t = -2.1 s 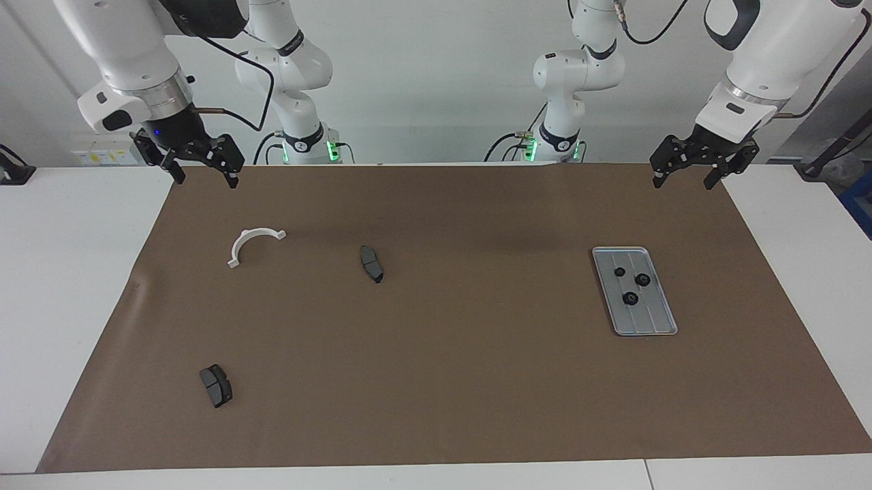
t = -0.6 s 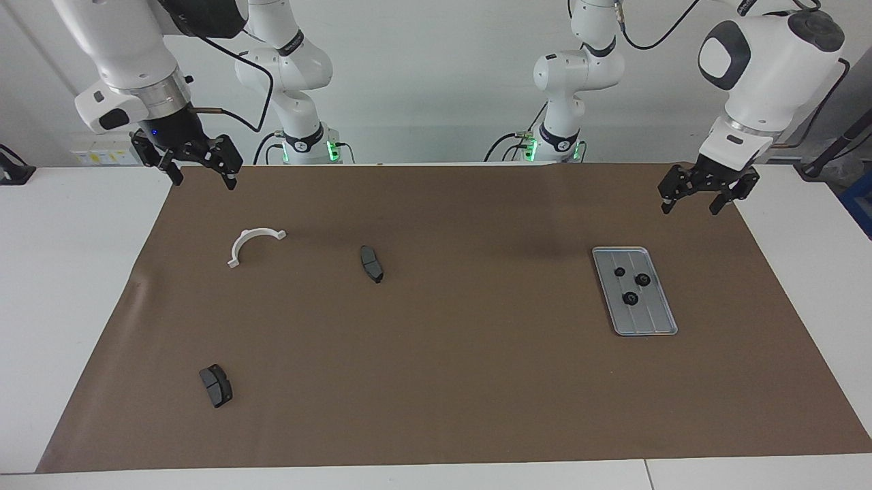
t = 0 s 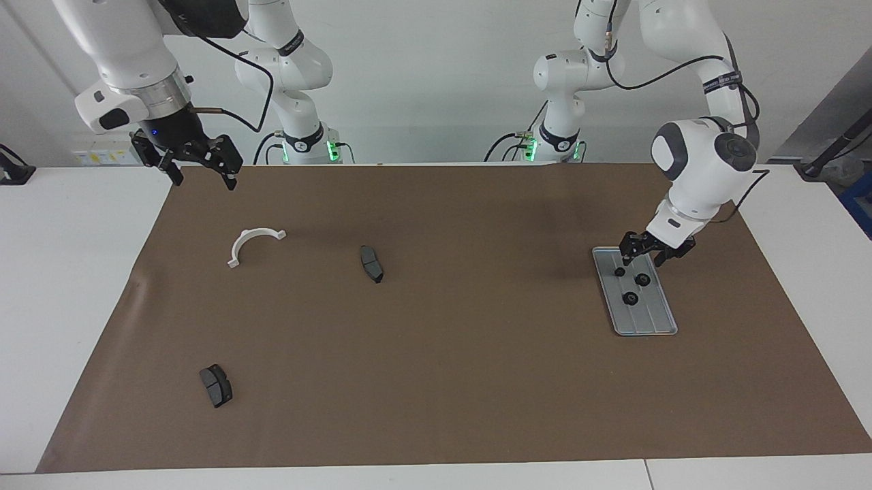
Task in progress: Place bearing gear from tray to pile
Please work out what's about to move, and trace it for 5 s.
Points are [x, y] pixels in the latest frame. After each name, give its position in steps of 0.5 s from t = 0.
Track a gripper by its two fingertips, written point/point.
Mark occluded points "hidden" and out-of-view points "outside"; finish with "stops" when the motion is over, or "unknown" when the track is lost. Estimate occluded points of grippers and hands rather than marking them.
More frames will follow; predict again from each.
small black bearing gear: [620, 271] [620, 271] [620, 271] [620, 271] [620, 271] [620, 271] [620, 271] [619, 272] [619, 275] [572, 279] [500, 271]
robot's left gripper: [626, 264]/[656, 264] [606, 267]/[631, 267] [608, 271]/[629, 271] [614, 271]/[635, 270] [611, 271]/[630, 270] [613, 272]/[629, 271] [616, 272]/[626, 271] [617, 272]/[625, 272] [613, 276]/[622, 276] [567, 279]/[576, 278] [494, 271]/[504, 270]

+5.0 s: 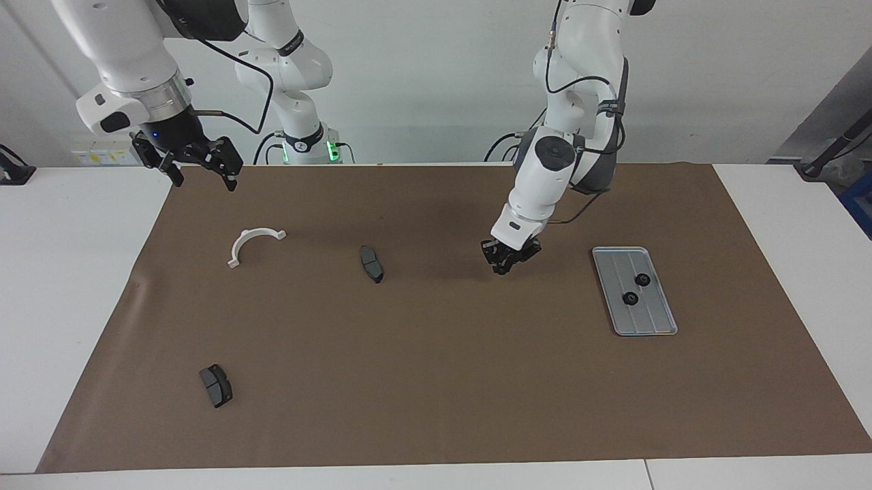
small black bearing gear: [500, 271] [465, 270] [456, 279] stops
robot's left gripper: [494, 271]/[504, 270] [458, 268]/[467, 268] [448, 271]/[468, 271] [509, 291]/[532, 289] [587, 295]/[611, 295] [620, 293]/[644, 295] [616, 292]/[638, 294] [617, 292]/[639, 294] [618, 294]/[638, 295] stops
robot's right gripper: [181, 183]/[231, 187] [181, 183]/[231, 187] [184, 184]/[232, 188] [203, 199]/[251, 201] [273, 227]/[320, 226] [367, 254]/[409, 253] [417, 266]/[455, 264] [434, 276]/[469, 274] [440, 281]/[464, 279] [442, 282]/[464, 280] [449, 282]/[458, 281]

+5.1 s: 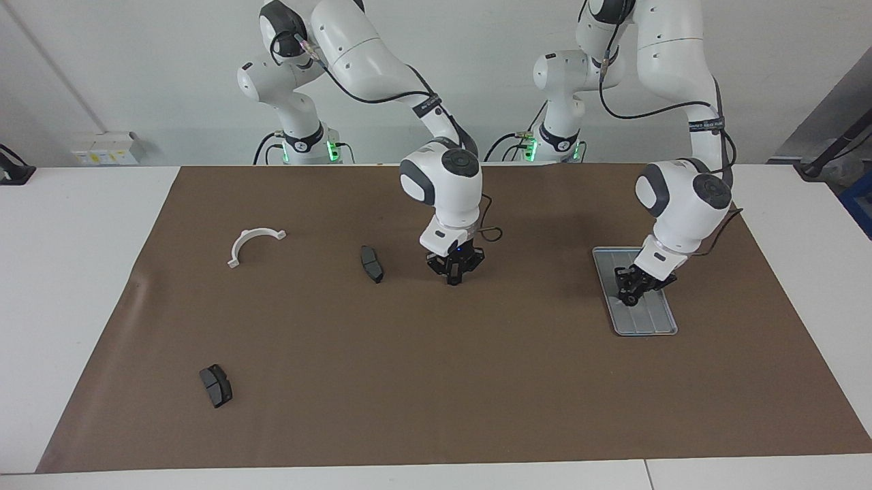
small black bearing gear: [454, 280] [451, 280] [402, 284] [326, 293] [285, 306] [253, 325] stops
black bearing gear: [629, 299] [625, 302] [573, 295] [506, 284] [488, 283] [477, 287] stops
robot's left gripper: [623, 297]/[636, 297] [618, 299]/[631, 299] [546, 295]/[559, 292] [487, 282]/[499, 279] [467, 280]/[479, 277] [478, 287]/[498, 282] [564, 302]/[584, 298] [626, 295]/[647, 295] [644, 287]/[664, 286] [636, 280]/[655, 280] [633, 281]/[653, 280]
robot's right gripper: [449, 282]/[458, 281] [445, 280]/[454, 280] [384, 279]/[394, 279] [302, 298]/[312, 298] [247, 315]/[257, 315] [246, 325]/[261, 324] [237, 321]/[279, 317] [303, 292]/[346, 288] [380, 270]/[421, 266] [442, 276]/[479, 272] [453, 285]/[487, 280]

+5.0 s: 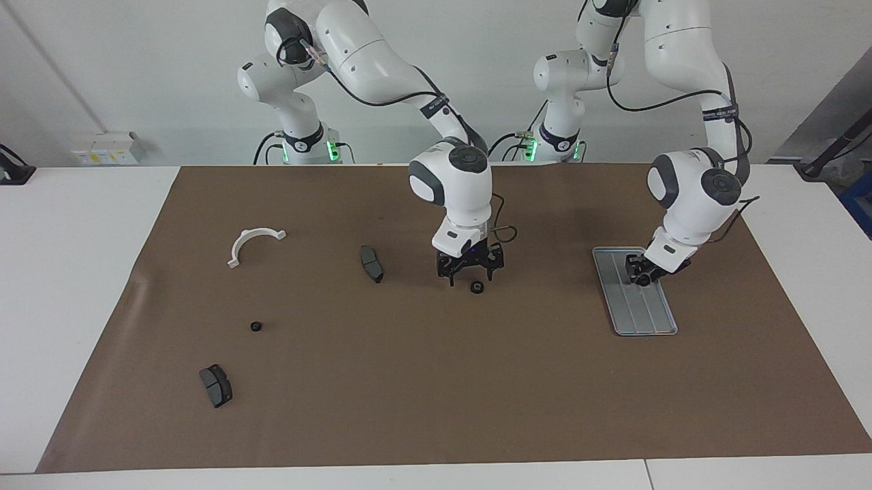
black bearing gear: [477, 287] [477, 287] [477, 287] [477, 287] [477, 287] [474, 288] [446, 287] [407, 285] [350, 290] [284, 297] [285, 289]
black bearing gear: [642, 279] [642, 279] [641, 280] [632, 284] [595, 287] [546, 284] [517, 285] [498, 287] [481, 289] [463, 291] [461, 291]
robot's left gripper: [633, 281]/[653, 280] [632, 281]/[651, 280] [635, 281]/[649, 281] [629, 287]/[643, 286] [569, 289]/[582, 287] [531, 286]/[544, 283] [513, 288]/[526, 285] [483, 291]/[496, 288] [457, 288]/[470, 285] [454, 287]/[476, 282] [519, 289]/[544, 283]
robot's right gripper: [453, 285]/[487, 280] [460, 286]/[487, 281] [463, 287]/[488, 283] [470, 292]/[489, 288] [468, 293]/[487, 290] [469, 293]/[482, 291] [442, 294]/[457, 292] [380, 291]/[396, 290] [301, 306]/[317, 305] [269, 303]/[284, 301] [279, 291]/[293, 290]

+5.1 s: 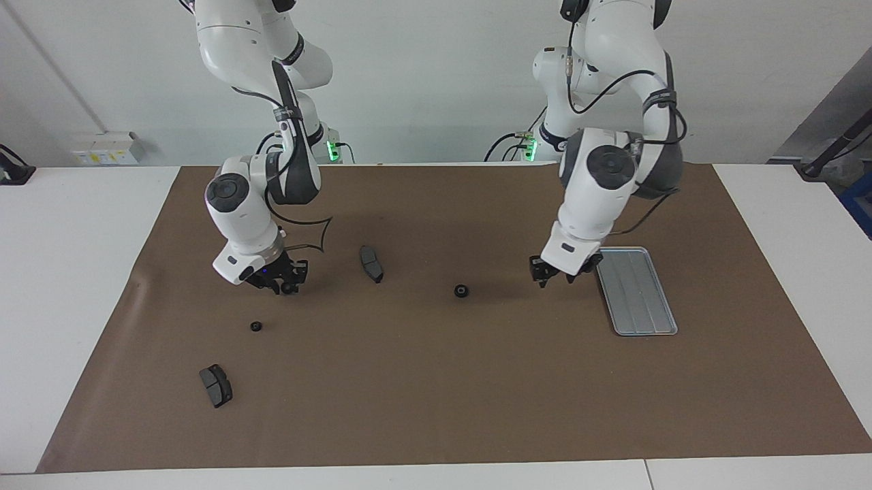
black bearing gear: [461, 291] [461, 291] [461, 291] [461, 291] [461, 291] [461, 291] [461, 291] [461, 291] [461, 291] [458, 292] [440, 294]
robot's left gripper: [536, 286]/[562, 281] [634, 277]/[662, 277] [667, 249]/[703, 249] [668, 199]/[715, 201] [665, 196]/[712, 198] stops
robot's right gripper: [279, 291]/[295, 289] [268, 292]/[307, 288] [315, 279]/[356, 276] [389, 270]/[429, 268] [439, 280]/[476, 278] [441, 292]/[477, 289] [438, 292]/[472, 290] [445, 291]/[470, 289] [450, 291]/[467, 290] [453, 292]/[466, 290] [423, 294]/[437, 294]

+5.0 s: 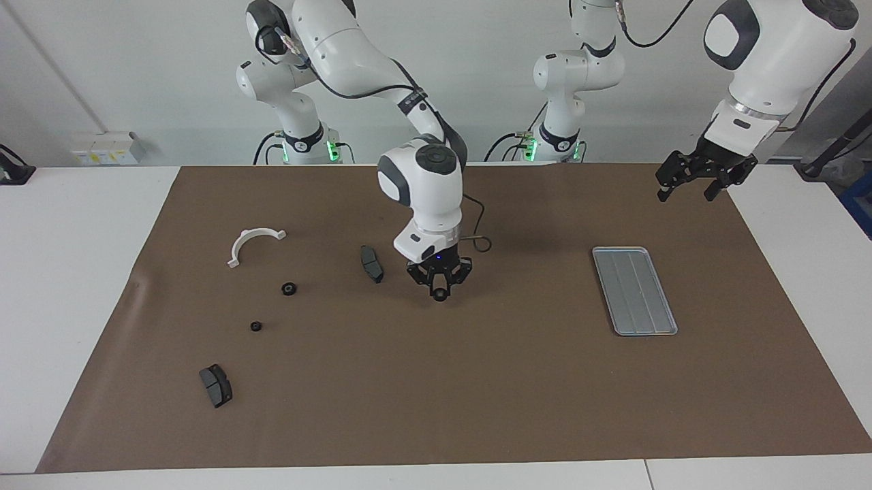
black bearing gear: [440, 294] [339, 314] [282, 329] [289, 329] stops
robot's right gripper: [423, 294]/[437, 294] [335, 310]/[351, 311] [276, 327]/[290, 328] [282, 327]/[296, 328] [269, 327]/[304, 329] [232, 296]/[276, 300] [198, 232]/[244, 237] [175, 174]/[224, 179] [180, 170]/[229, 174] stops

